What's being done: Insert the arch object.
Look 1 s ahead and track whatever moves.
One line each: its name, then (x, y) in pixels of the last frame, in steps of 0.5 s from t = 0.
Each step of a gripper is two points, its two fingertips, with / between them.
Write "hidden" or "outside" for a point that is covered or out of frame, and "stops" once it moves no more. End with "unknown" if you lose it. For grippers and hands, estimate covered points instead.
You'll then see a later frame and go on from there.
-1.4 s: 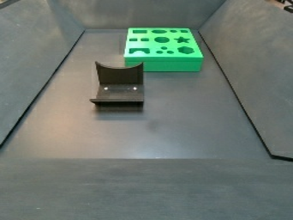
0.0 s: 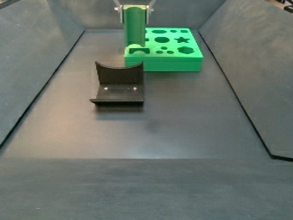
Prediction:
green arch peg: (135, 26) (137, 34) (140, 34)
robot gripper: (122, 23)/(147, 23) (125, 31)/(150, 31) (127, 31)/(152, 32)

